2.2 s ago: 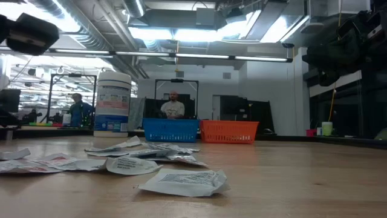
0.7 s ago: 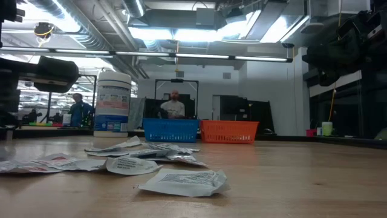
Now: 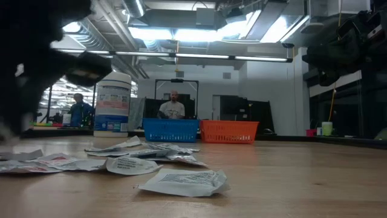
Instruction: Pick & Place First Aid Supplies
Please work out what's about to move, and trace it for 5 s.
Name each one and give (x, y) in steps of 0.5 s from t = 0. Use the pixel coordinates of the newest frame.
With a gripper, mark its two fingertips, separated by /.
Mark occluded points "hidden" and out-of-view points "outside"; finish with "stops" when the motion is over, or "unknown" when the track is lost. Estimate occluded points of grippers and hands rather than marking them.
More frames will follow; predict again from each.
small white packet: (4, 136) (51, 93) (161, 50) (174, 64) (183, 74) hidden hidden hidden hidden hidden hidden
robot's left gripper: (23, 130)/(22, 130) (77, 88)/(77, 88) (184, 38)/(184, 38) (202, 48)/(202, 48) (192, 78)/(192, 78) (186, 102)/(187, 101) (181, 103)/(186, 99) (184, 92)/(187, 90) (184, 88)/(183, 88) (159, 88)/(152, 87) (124, 117)/(113, 119)

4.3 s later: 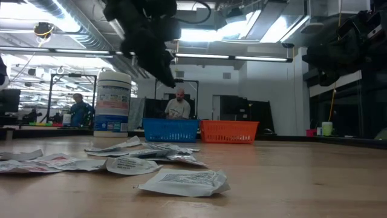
long wrapped bandage: (126, 144) (126, 144) (126, 144) (127, 144) (129, 144) (132, 144) (163, 120) (197, 90) (209, 77) (217, 79) (217, 105)
robot's left gripper: (173, 86)/(169, 86) (134, 105)/(122, 104) (126, 126)/(115, 129) (128, 144)/(120, 147) (129, 149)/(124, 151) (124, 151)/(124, 151) (150, 112)/(150, 112) (199, 61)/(199, 61) (212, 50)/(212, 50) (216, 74)/(216, 74) (216, 98)/(216, 98)

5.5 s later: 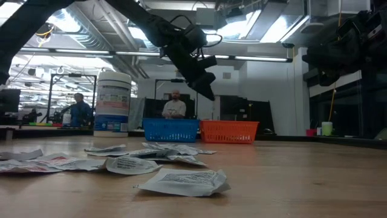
white packet with red print: (21, 156) (21, 156) (21, 156) (21, 156) (21, 156) (21, 156) (21, 156) (21, 156) (21, 156) (22, 156) (33, 153)
robot's left gripper: (212, 98)/(214, 100) (211, 97)/(215, 100) (210, 99)/(214, 100) (204, 97)/(207, 97) (215, 85)/(216, 84) (199, 51)/(188, 43) (103, 32)/(64, 18) (15, 94)/outside (20, 104)/(5, 89) (21, 148)/(26, 144) (13, 166)/(16, 167)

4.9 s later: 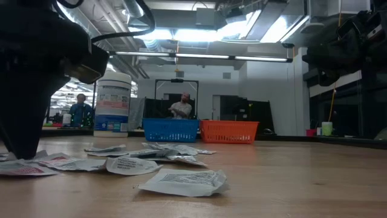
white packet with red print: (26, 157) (59, 137) (101, 108) (165, 62) (168, 73) (171, 85) (166, 97) (163, 107) hidden hidden hidden
robot's left gripper: (12, 166)/(15, 166) (39, 163)/(39, 163) (105, 103)/(105, 103) (179, 51)/(179, 50) (195, 56)/(195, 56) (178, 84)/(178, 84) (168, 92)/(168, 92) (167, 109)/(167, 109) (166, 109)/(167, 109) (172, 105)/(175, 104) (186, 93)/(189, 93)

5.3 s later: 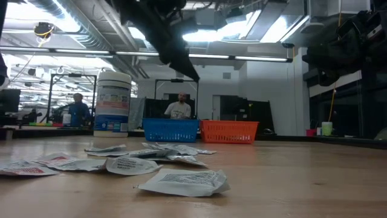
white packet with dark print: (105, 149) (105, 149) (105, 149) (105, 149) (105, 149) (105, 149) (94, 151) (99, 122) (142, 70) (177, 31) (191, 16)
robot's left gripper: (197, 78)/(198, 79) (163, 72)/(154, 73) (113, 71)/(95, 68) (99, 115)/(78, 118) (106, 134)/(88, 140) (100, 147)/(78, 153) (86, 153)/(83, 153) (76, 136)/(76, 136) (140, 62)/(140, 62) outside outside

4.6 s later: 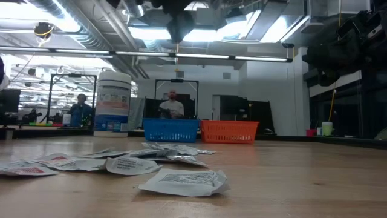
white packet with dark print: (181, 26) (193, 13) (196, 21) (198, 28) (200, 36) (210, 38) (209, 54) (178, 94) (167, 104) hidden hidden
robot's left gripper: outside outside (225, 9)/(225, 9) (218, 27)/(218, 27) (199, 31)/(199, 30) (208, 31)/(208, 31) (210, 46)/(210, 46) (181, 92)/(181, 92) (166, 101)/(166, 101) (170, 97)/(170, 97) (175, 98)/(177, 96)

